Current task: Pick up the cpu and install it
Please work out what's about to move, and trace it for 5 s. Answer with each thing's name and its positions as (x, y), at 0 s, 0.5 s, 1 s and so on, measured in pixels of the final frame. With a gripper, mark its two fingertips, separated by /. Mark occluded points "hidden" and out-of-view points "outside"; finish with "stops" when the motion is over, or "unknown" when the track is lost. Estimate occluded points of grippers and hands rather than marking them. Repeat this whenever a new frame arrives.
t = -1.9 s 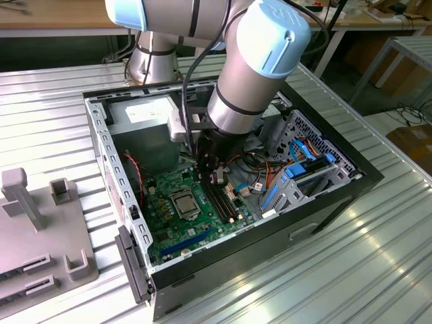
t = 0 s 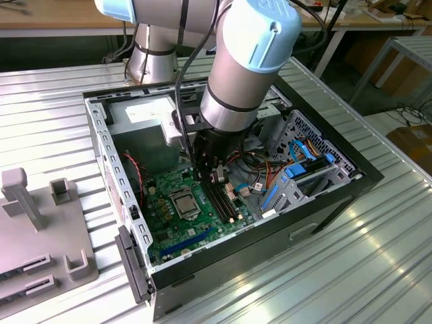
gripper: (198, 178)/(199, 178) (198, 178)/(198, 178) (198, 179)/(198, 180) (199, 181)/(199, 181) (200, 185)/(201, 185) stops

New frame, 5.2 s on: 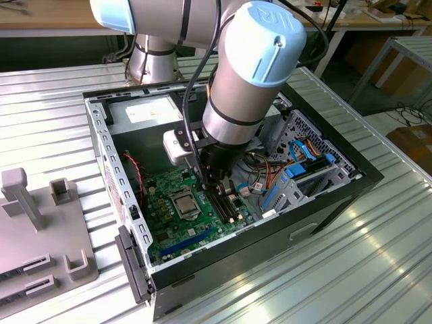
gripper: (201, 188)/(202, 188) (202, 189)/(202, 189) (201, 190)/(202, 190) (201, 191)/(201, 191) (201, 193)/(201, 193) (201, 195)/(201, 195) (200, 198)/(200, 198) (201, 201)/(202, 201) stops

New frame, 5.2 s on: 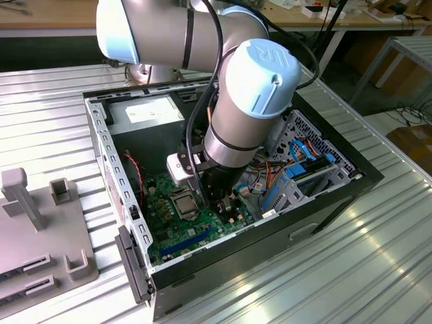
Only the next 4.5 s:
gripper: (203, 204)/(203, 204) (204, 208)/(205, 208) (205, 208)/(205, 209) (205, 209)/(206, 209) (205, 210)/(206, 210) (206, 207)/(206, 207) (206, 204)/(207, 204) (206, 198)/(206, 199) (197, 193)/(197, 194) (192, 194)/(192, 194)

